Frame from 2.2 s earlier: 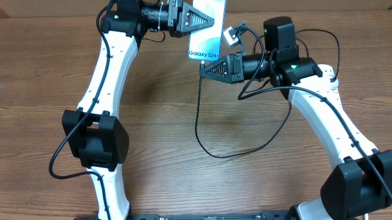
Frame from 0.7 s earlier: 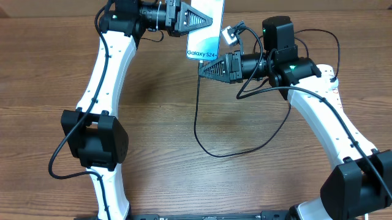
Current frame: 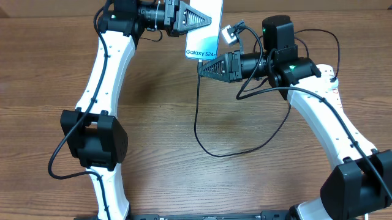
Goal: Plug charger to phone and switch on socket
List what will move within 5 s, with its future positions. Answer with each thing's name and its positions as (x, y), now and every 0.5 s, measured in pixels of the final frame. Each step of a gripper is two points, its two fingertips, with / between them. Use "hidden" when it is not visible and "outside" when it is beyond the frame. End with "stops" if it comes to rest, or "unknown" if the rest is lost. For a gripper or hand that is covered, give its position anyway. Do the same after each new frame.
Galaxy smartphone: (204, 26) (205, 26) (203, 25) (202, 22) (200, 21) (200, 20) (207, 26) (204, 44) (196, 61) (195, 78) (195, 87)
black charger cable plug: (200, 66) (200, 66) (200, 65) (200, 62) (198, 61) (198, 61) (202, 66) (197, 81) (188, 94) (191, 104) (192, 112)
robot's left gripper: (210, 21)/(210, 21) (211, 22)/(211, 21) (210, 21)/(210, 21) (209, 19)/(209, 19) (206, 18)/(206, 17) (207, 17)/(207, 17) (219, 25)/(219, 24) (212, 37)/(212, 37) (200, 61)/(201, 61) (199, 82)/(200, 82) (189, 87)/(197, 84)
robot's right gripper: (200, 72)/(200, 72) (201, 72)/(201, 72) (201, 70)/(201, 70) (200, 66)/(200, 66) (197, 64)/(197, 64) (198, 64)/(198, 64) (201, 55)/(208, 58) (230, 57)/(242, 71) (247, 72)/(267, 89) (244, 76)/(264, 93) (242, 79)/(264, 94)

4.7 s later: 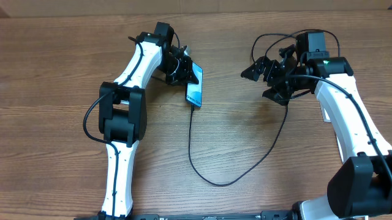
robot's left gripper: (197, 83)/(198, 83) (185, 89)/(194, 85) (155, 51)/(184, 47) (138, 32)/(172, 28) stops
robot's right gripper: (243, 77)/(263, 93) (247, 81)/(270, 96) (302, 80)/(327, 99) (348, 70)/(374, 90) (352, 88)/(374, 108) (344, 91)/(365, 110) (343, 90)/(364, 109) (341, 91)/(362, 111) (340, 92)/(361, 112) (339, 92)/(359, 111) (337, 92)/(357, 111)

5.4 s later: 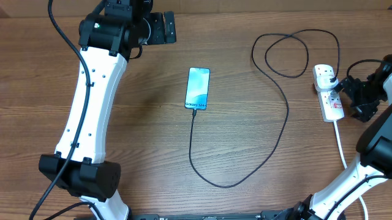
robot's right gripper: (335, 95)/(355, 115) (351, 78)/(376, 104) (285, 117)/(316, 130) (276, 118)/(306, 130) (263, 117)/(291, 114) (265, 127)/(295, 115) (266, 129)/(296, 118) (271, 127)/(302, 121) stops

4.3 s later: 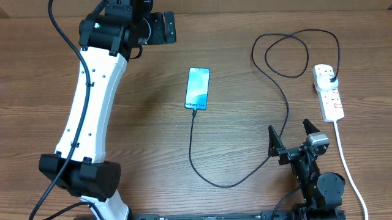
robot's left gripper: (137, 32)/(171, 28) (137, 32)/(171, 28) (137, 32)/(171, 28) (132, 52)/(167, 48) (105, 121)/(139, 116) (114, 132)/(147, 133) (116, 135)/(148, 137) (110, 132)/(142, 132) (107, 131)/(139, 129) (101, 131)/(133, 128) (99, 131)/(132, 128)

